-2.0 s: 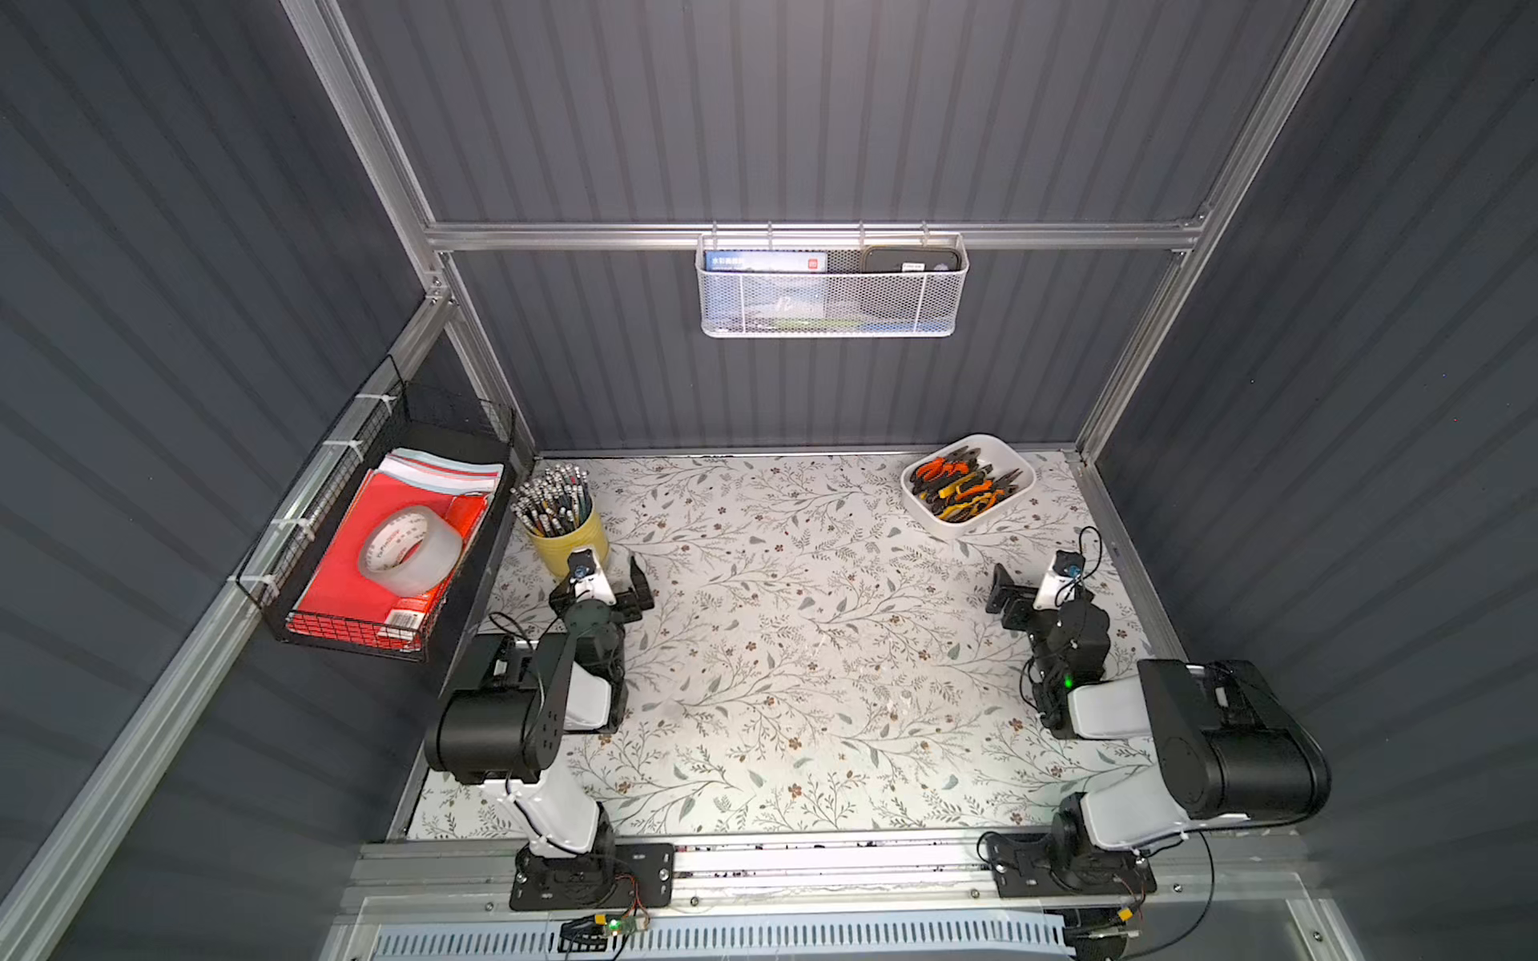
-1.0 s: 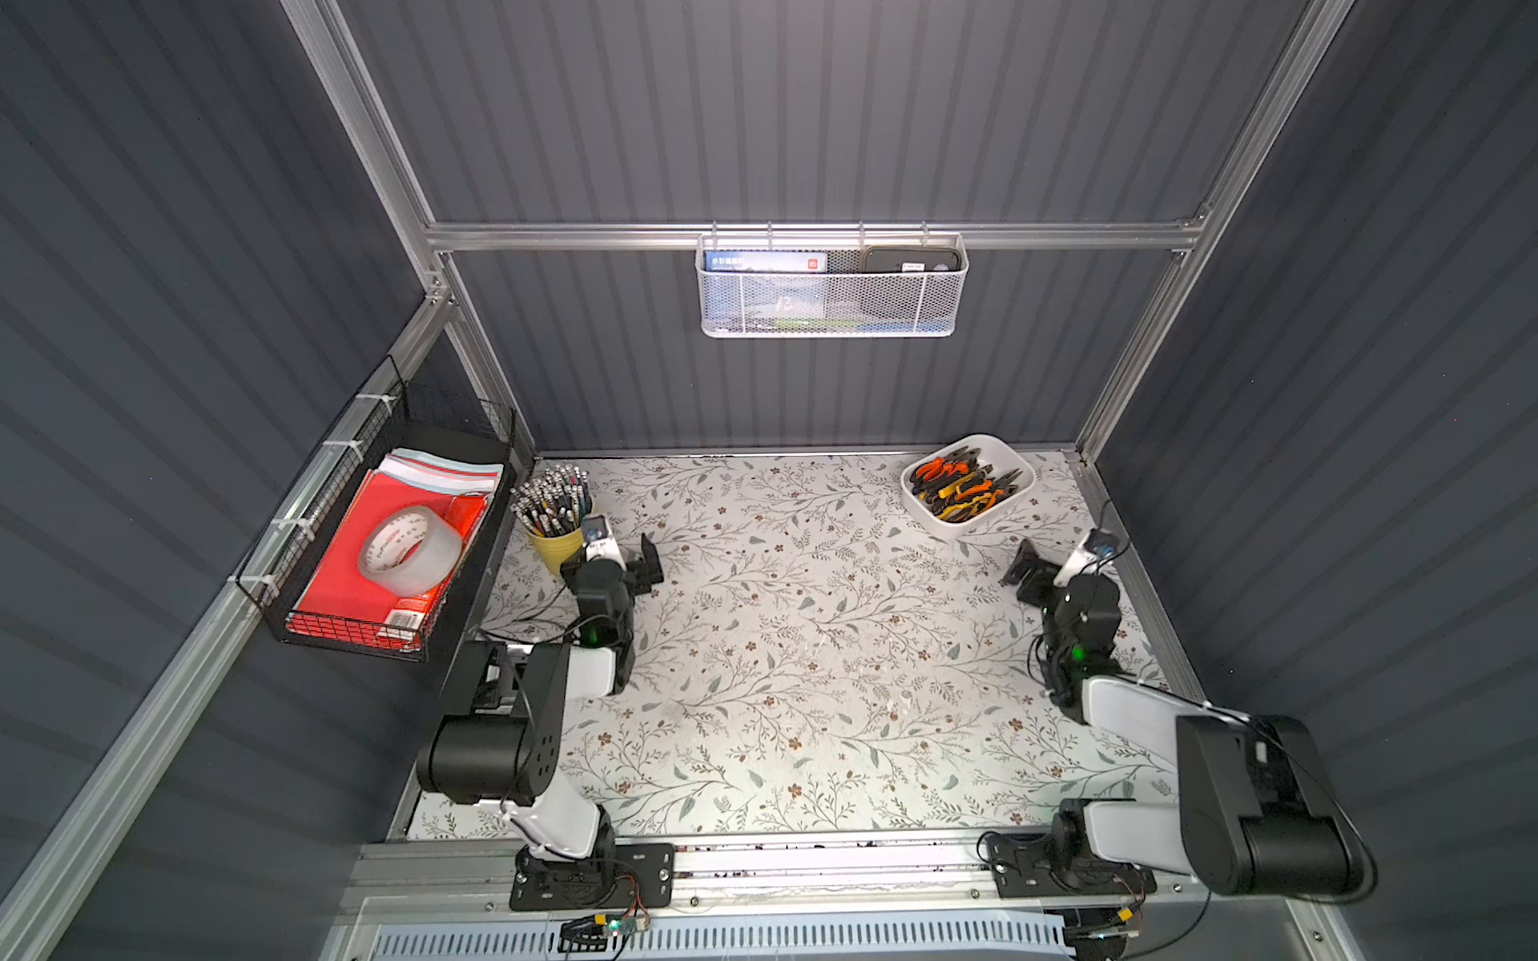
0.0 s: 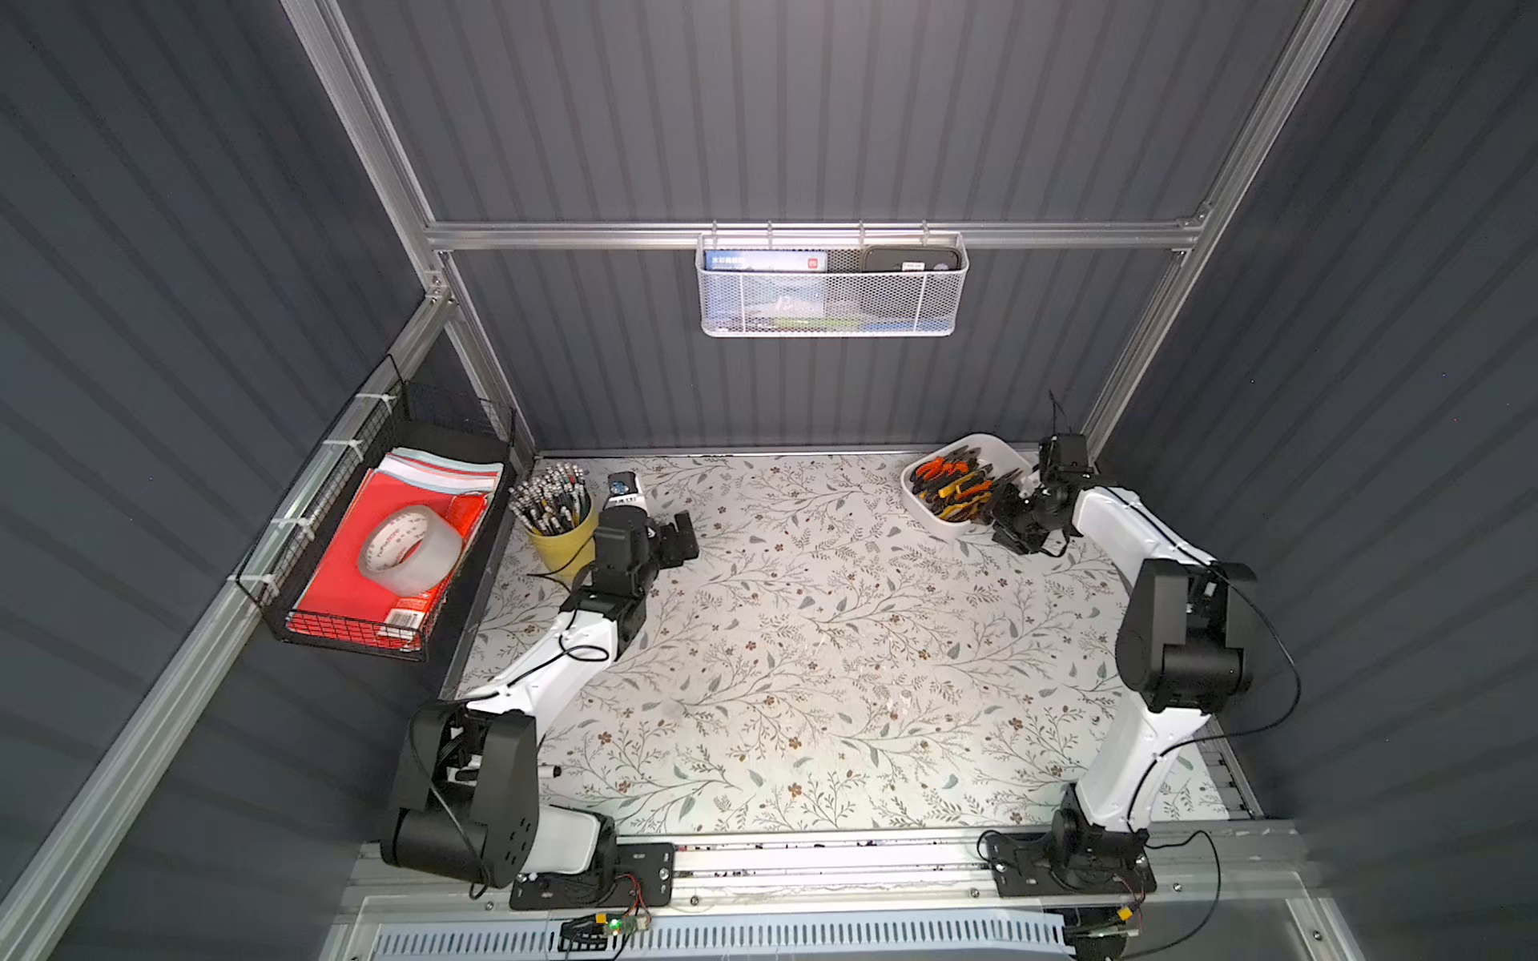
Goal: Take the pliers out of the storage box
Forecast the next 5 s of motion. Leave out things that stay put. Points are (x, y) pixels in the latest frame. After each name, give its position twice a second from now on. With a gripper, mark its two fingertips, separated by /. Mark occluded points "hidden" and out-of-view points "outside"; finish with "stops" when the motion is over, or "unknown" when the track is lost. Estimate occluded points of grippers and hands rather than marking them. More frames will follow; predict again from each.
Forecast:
white storage box: (968, 483) (968, 483) (968, 483) (967, 484) (957, 497) (902, 542) (805, 604) (772, 631) stops
yellow long-nose pliers: (968, 488) (968, 488) (968, 488) (966, 487) (955, 498) (900, 546) (802, 611) (768, 636) stops
orange long-nose pliers: (983, 495) (983, 495) (983, 495) (981, 496) (973, 509) (924, 549) (833, 602) (802, 627) stops
yellow and black pliers: (978, 500) (978, 500) (978, 500) (976, 501) (968, 515) (920, 559) (831, 616) (802, 643) stops
black and orange pliers: (971, 495) (971, 495) (971, 495) (969, 495) (960, 507) (909, 554) (817, 616) (784, 644) stops
robot's left gripper: (630, 524)/(687, 515) (644, 526)/(695, 519) (651, 524)/(698, 519) (653, 524)/(699, 520) (654, 524)/(701, 520) (657, 522)/(703, 519) (661, 515)/(709, 513) (639, 510)/(693, 507) (627, 540)/(684, 534) (619, 544)/(676, 536) (615, 546)/(673, 538)
robot's right gripper: (971, 518)/(991, 536) (958, 512)/(979, 530) (962, 515)/(977, 528) (965, 519)/(973, 525) (971, 526)/(978, 530) (933, 584)/(939, 586) (845, 637)/(849, 637) (817, 667)/(821, 667) (807, 697)/(834, 695) (766, 640)/(783, 637) (767, 640)/(784, 637)

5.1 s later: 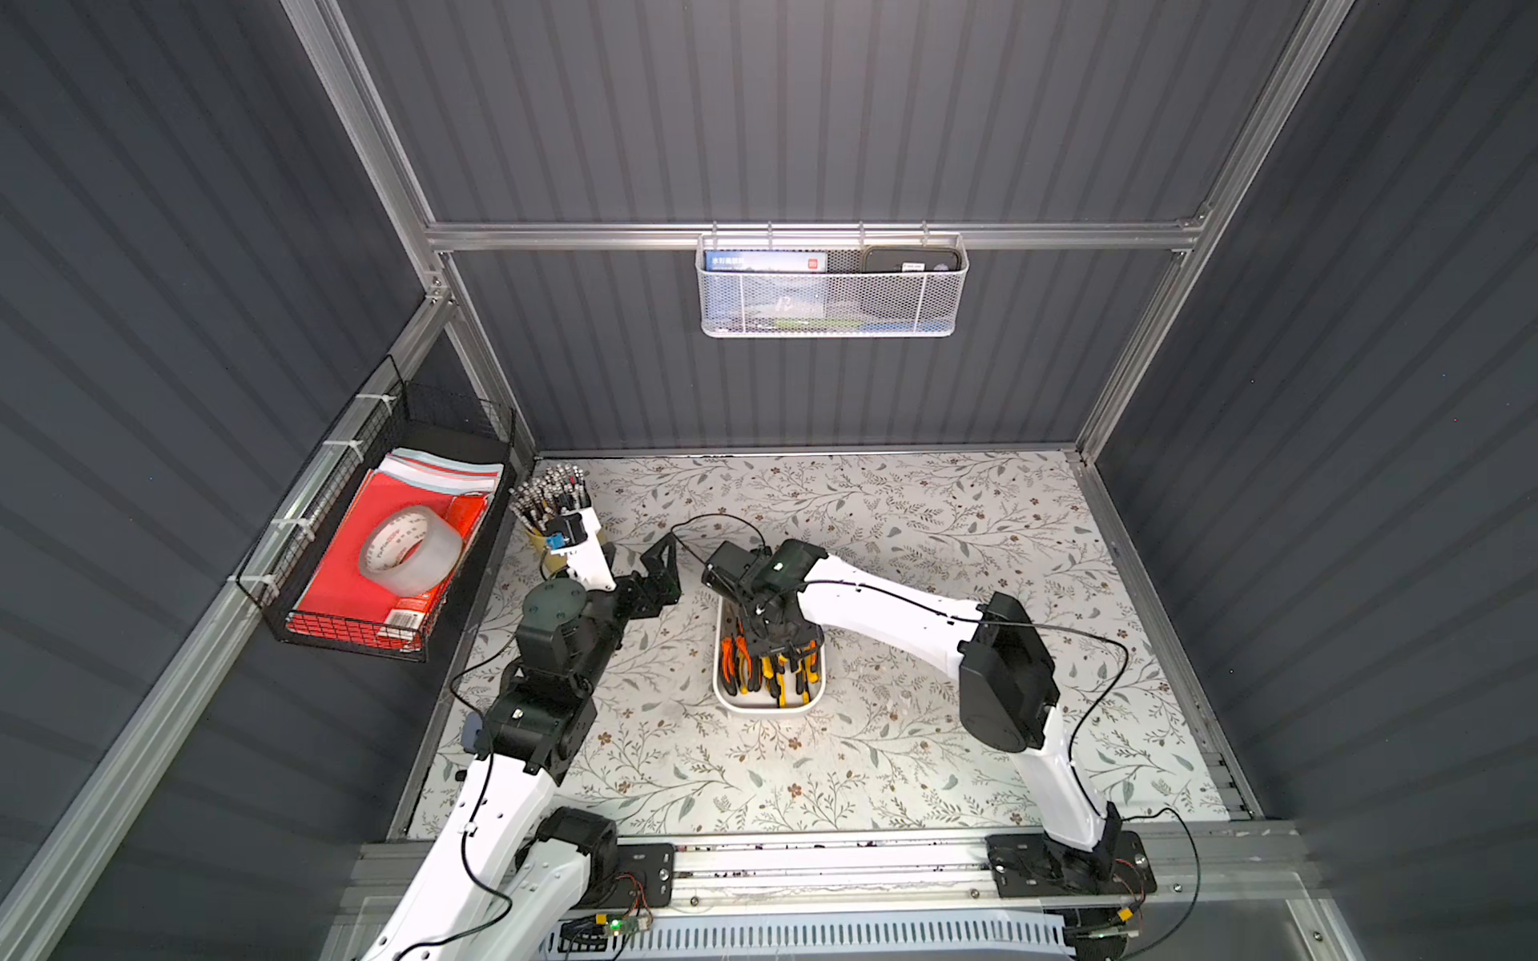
yellow long-nose pliers: (767, 646) (767, 646) (769, 641) (796, 627) (856, 616) (892, 614) (882, 610) stops
robot's right gripper: (769, 643)/(786, 639) (774, 650)/(785, 647) (777, 649)/(787, 646) (820, 626)/(831, 626) (919, 616)/(929, 618) (933, 634)/(943, 634) (899, 622)/(908, 620) (870, 620)/(904, 619) (852, 612)/(894, 617) (856, 631)/(890, 634) (863, 633)/(901, 633)

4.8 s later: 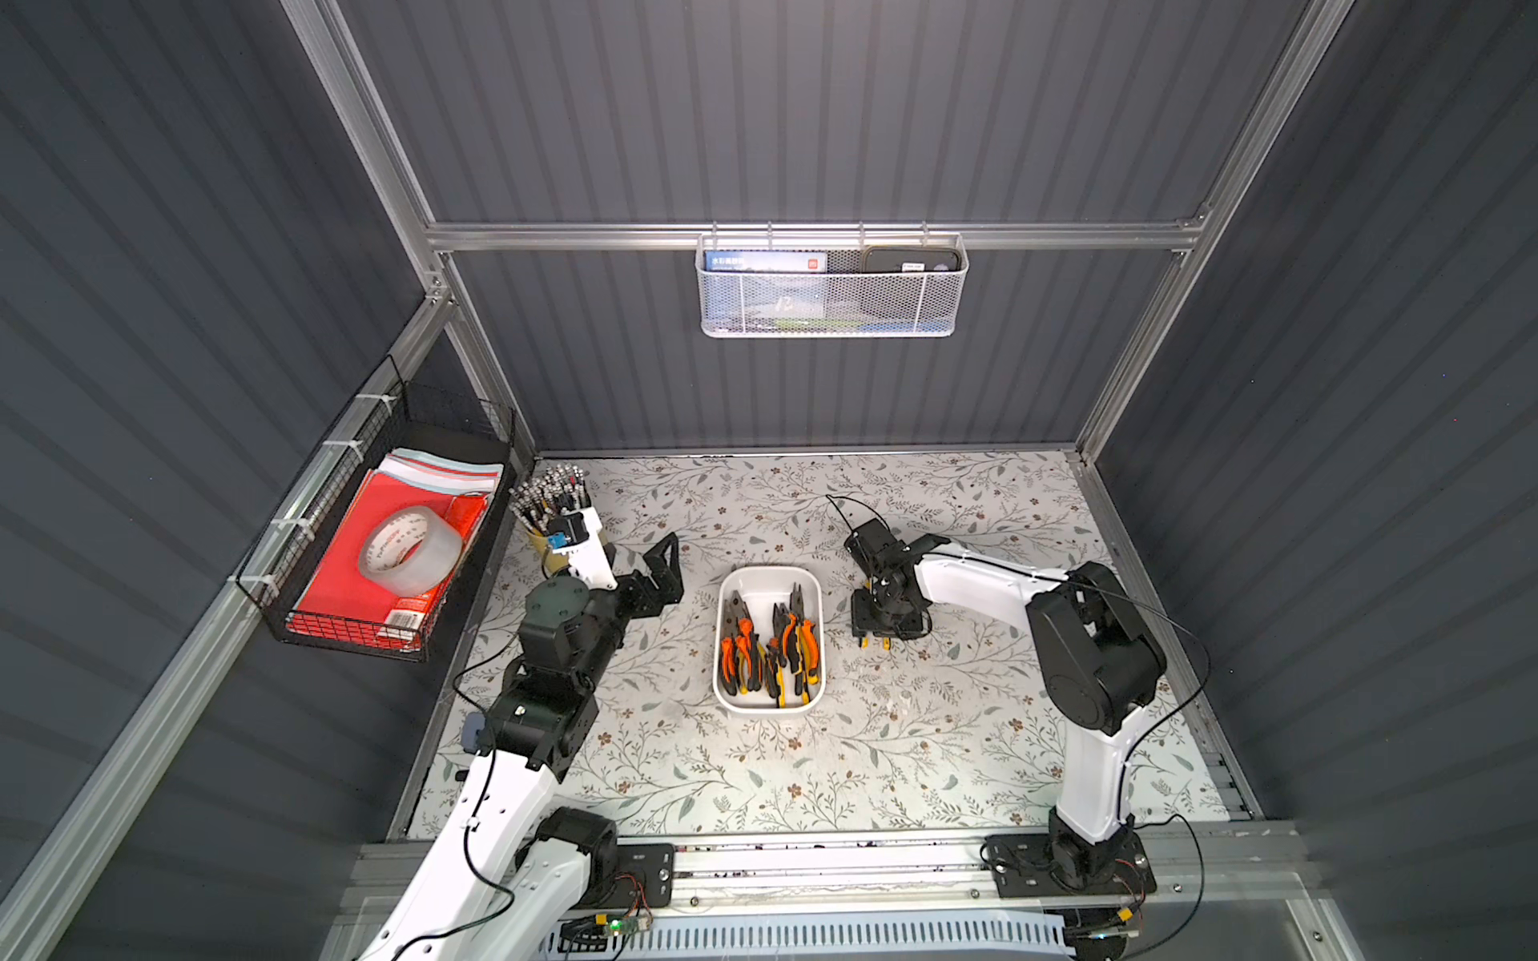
orange long-nose pliers: (803, 634) (803, 634) (803, 634) (803, 634) (803, 634) (803, 634) (803, 634) hidden hidden hidden (944, 619)
robot's right gripper: (857, 632)/(890, 633) (853, 589)/(890, 593) (781, 627)/(814, 631) (762, 640)/(790, 642) (764, 652)/(792, 652) (763, 654)/(785, 654) (775, 656)/(782, 656) (793, 615)/(800, 615) (902, 607)/(909, 607) (917, 647)/(924, 646) (902, 628)/(959, 626)

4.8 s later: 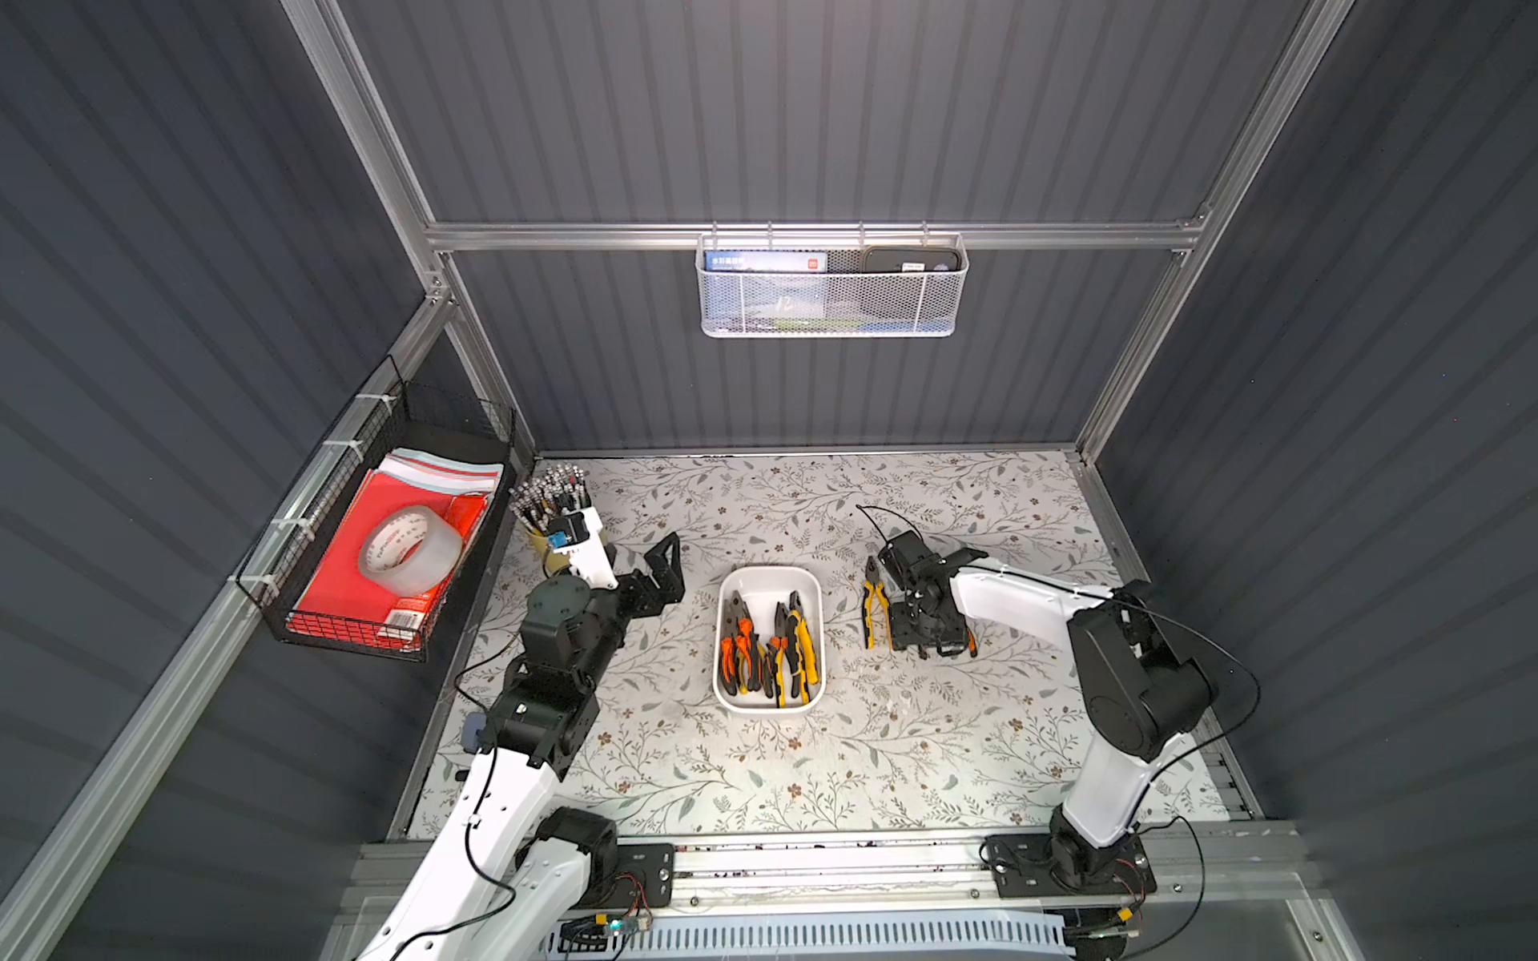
robot's right gripper: (902, 640)/(943, 636) (918, 606)/(974, 609) (913, 625)/(968, 628) (923, 636)/(960, 639) (922, 631)/(956, 635) (915, 576)/(957, 584) (796, 601)/(828, 607) (778, 631)/(804, 635) (782, 639)/(803, 642) (782, 648)/(793, 650) (781, 639)/(790, 639)

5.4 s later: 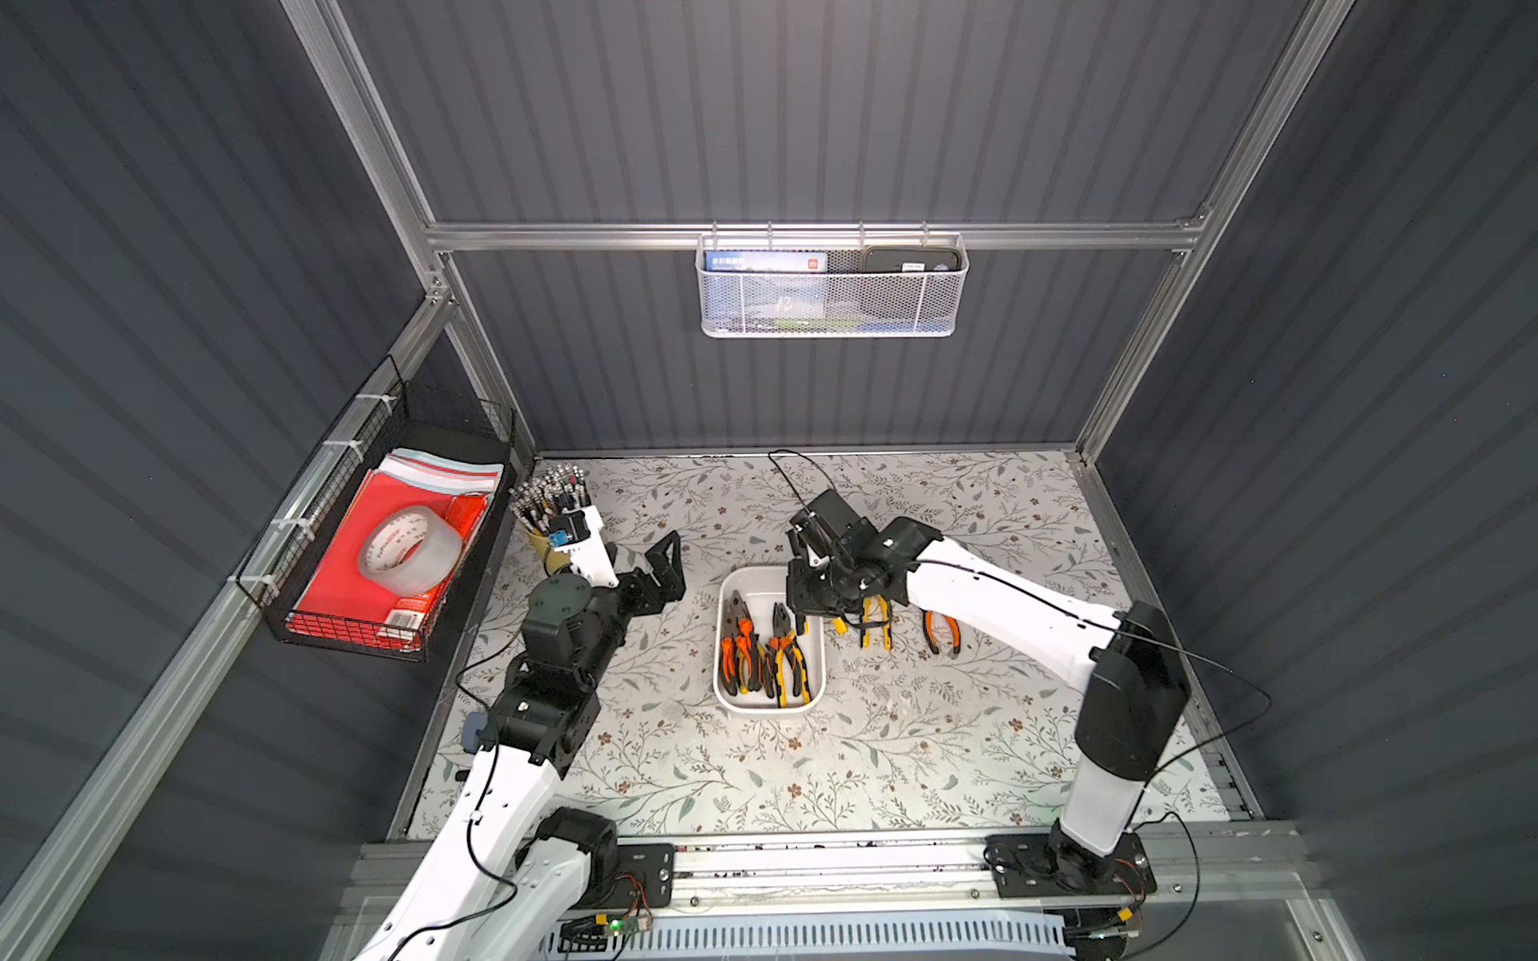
yellow and black pliers: (829, 605) (865, 680) (880, 719) stops
robot's right gripper: (788, 603)/(797, 604) (836, 682)/(846, 683) (859, 735)/(869, 736) (834, 732)/(885, 732) (852, 743)/(916, 738) (854, 755)/(899, 751) (845, 737)/(902, 734) (786, 636)/(831, 637) (778, 653)/(806, 649) (788, 674)/(807, 669) (794, 670)/(801, 668)

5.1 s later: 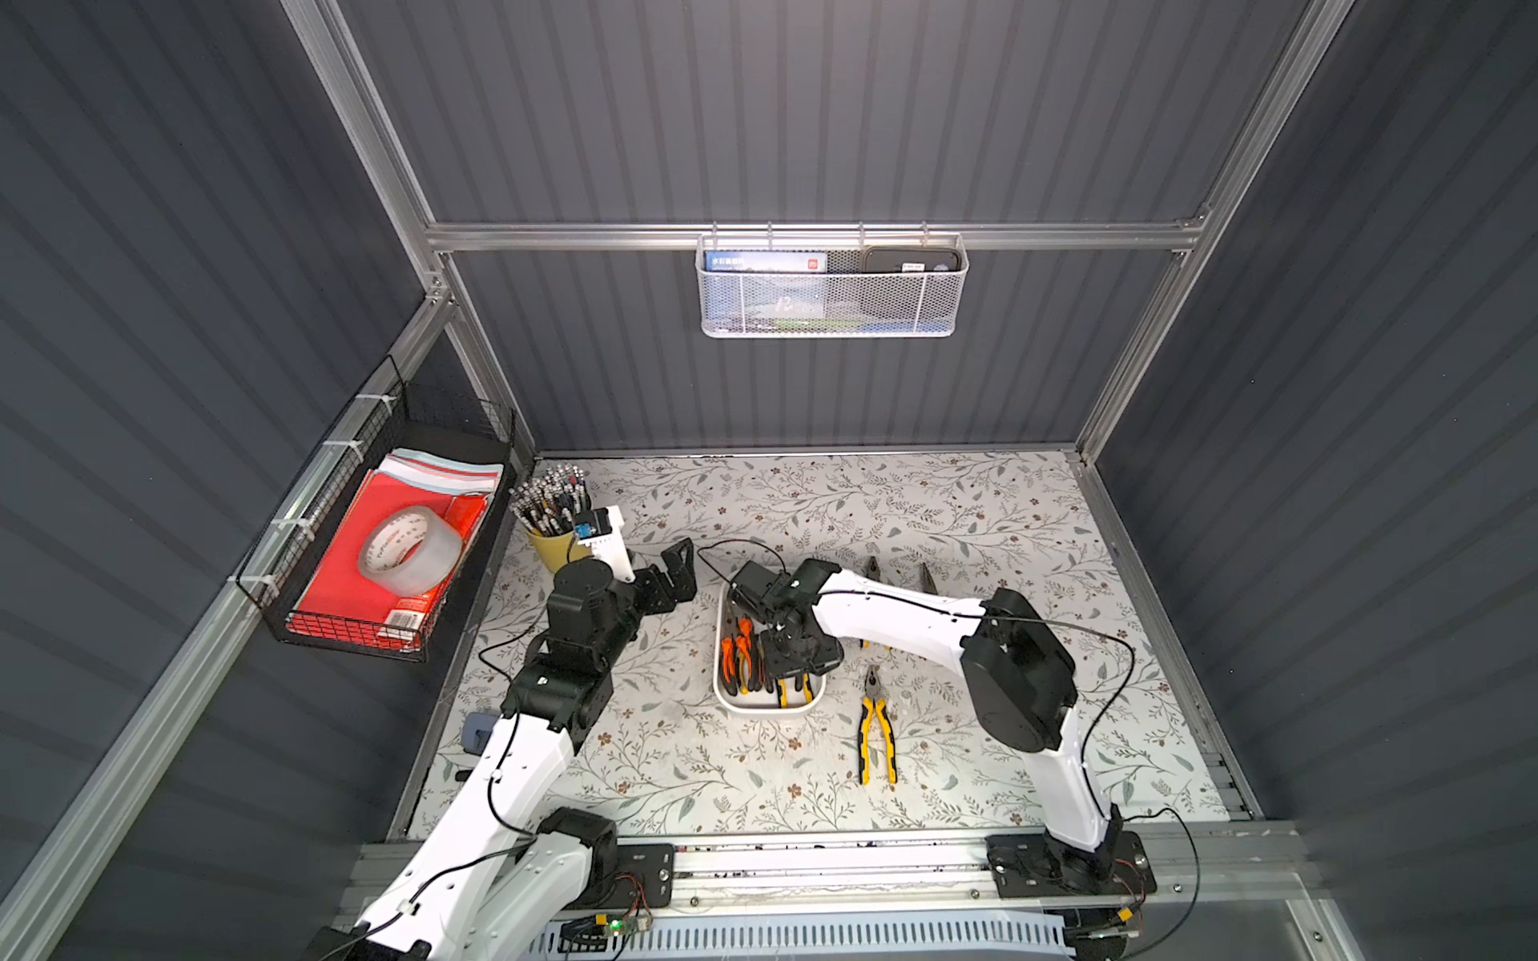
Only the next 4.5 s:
black and orange pliers: (781, 653) (831, 632) (881, 670) (926, 711) (944, 730) (944, 730) (947, 729) stops
robot's right gripper: (793, 667)/(801, 665) (844, 638)/(852, 637) (964, 696)/(974, 696) (968, 754)/(976, 754) (946, 743)/(980, 741) (921, 711)/(976, 723) (925, 751)/(975, 759) (935, 752)/(981, 755) (895, 660)/(947, 663) (786, 598)/(827, 599)

